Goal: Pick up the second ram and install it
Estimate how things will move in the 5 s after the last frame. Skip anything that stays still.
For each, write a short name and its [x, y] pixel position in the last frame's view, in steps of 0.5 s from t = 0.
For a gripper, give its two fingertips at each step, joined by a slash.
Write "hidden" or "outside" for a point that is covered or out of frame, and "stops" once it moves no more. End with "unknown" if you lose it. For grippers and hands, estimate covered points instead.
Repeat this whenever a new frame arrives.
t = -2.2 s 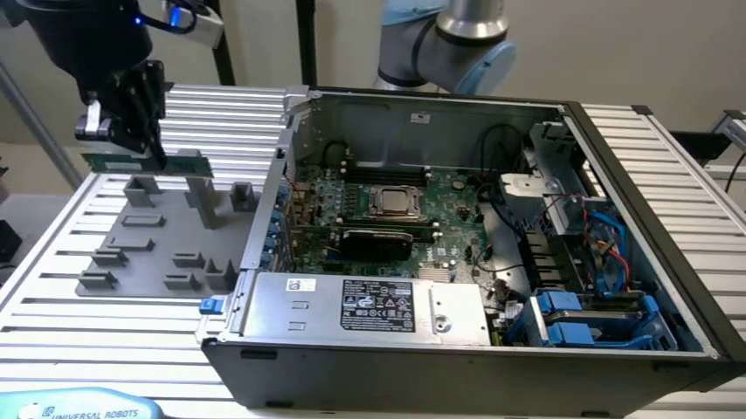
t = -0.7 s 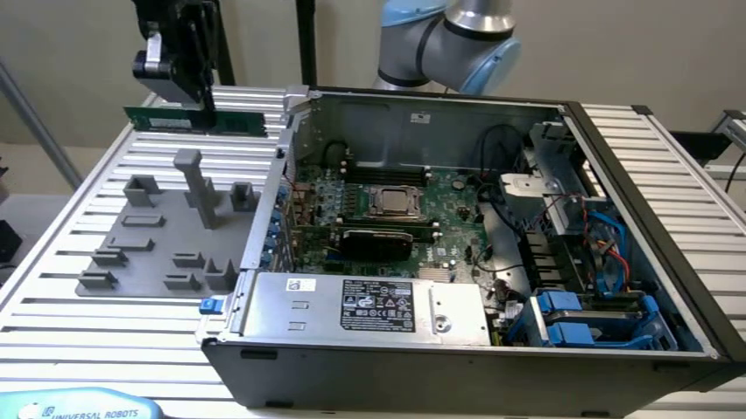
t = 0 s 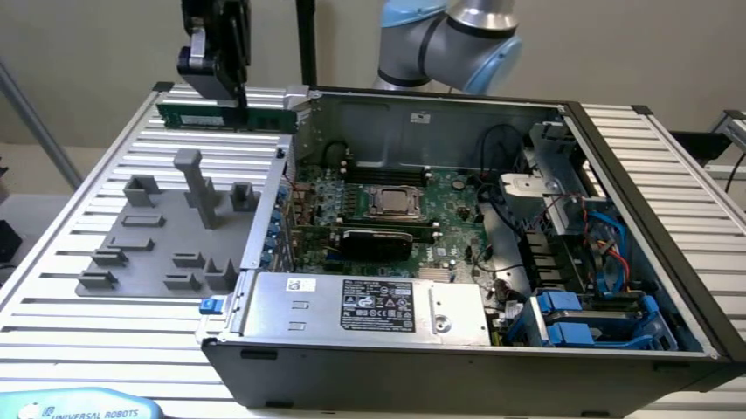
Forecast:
green RAM stick: [227, 119] [251, 119] [274, 120] [298, 120] [322, 121] [342, 121] [355, 122] [368, 122] [381, 122] [384, 125] [387, 128]
black robot gripper: [234, 125]/[237, 120] [258, 125]/[261, 121] [282, 126]/[284, 121] [306, 127]/[308, 122] [330, 128]/[331, 123] [349, 128]/[350, 123] [363, 128]/[363, 123] [376, 127]/[376, 123] [389, 127]/[389, 122] [392, 130]/[392, 126] [395, 134]/[395, 129]

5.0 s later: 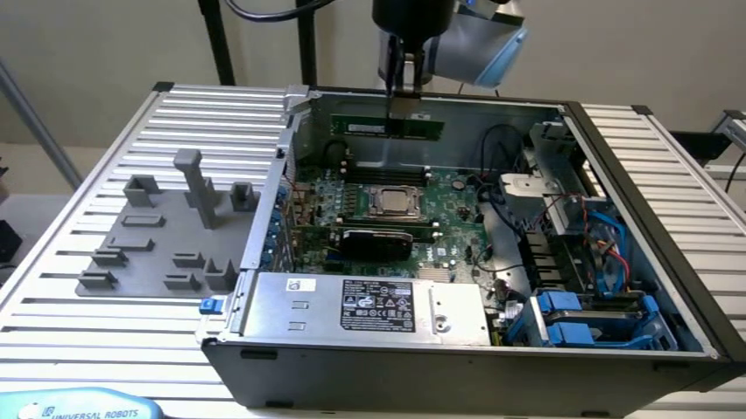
green RAM stick: [387, 128] [389, 132] [391, 136] [392, 140] [392, 143] [392, 144] [392, 144] [391, 145] [391, 149] [390, 154] [389, 159]
black robot gripper: [395, 134]/[395, 129] [397, 138]/[397, 133] [399, 142]/[399, 137] [400, 145]/[400, 141] [400, 149]/[400, 144] [399, 150]/[399, 145] [399, 150]/[399, 145] [398, 151]/[398, 146] [398, 155]/[398, 150] [397, 160]/[397, 155] [396, 165]/[396, 161]

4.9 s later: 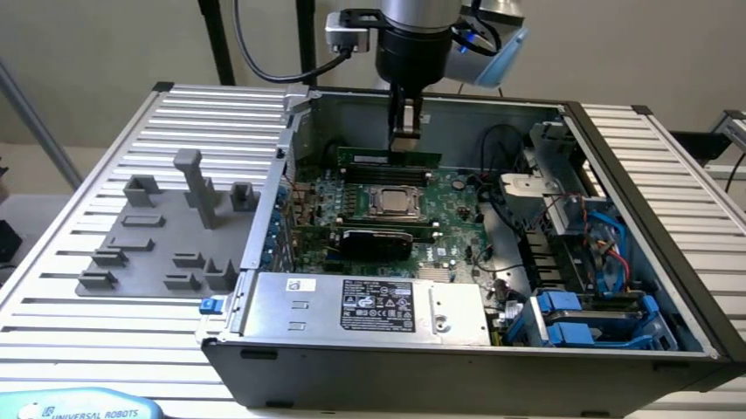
green RAM stick: [389, 158] [390, 164] [391, 171] [392, 177] [392, 183] [392, 188] [391, 194] [391, 199] [390, 205] [389, 209] [389, 213]
black robot gripper: [396, 164]/[396, 159] [397, 170]/[397, 165] [398, 176]/[398, 171] [399, 182]/[399, 177] [399, 187]/[399, 183] [399, 193]/[399, 188] [398, 198]/[398, 193] [398, 203]/[398, 198] [397, 208]/[397, 203] [396, 213]/[396, 208] [396, 216]/[396, 211]

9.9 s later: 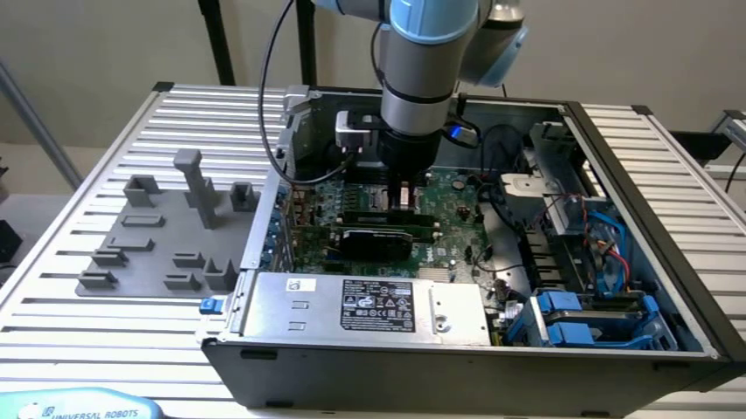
black robot gripper: [395, 222]/[395, 218] [395, 221]/[395, 213] [396, 215]/[396, 206] [396, 209]/[396, 200] [396, 209]/[396, 201] [396, 207]/[396, 203] [396, 208]/[396, 205] [396, 208]/[396, 206] [395, 212]/[395, 209] stops

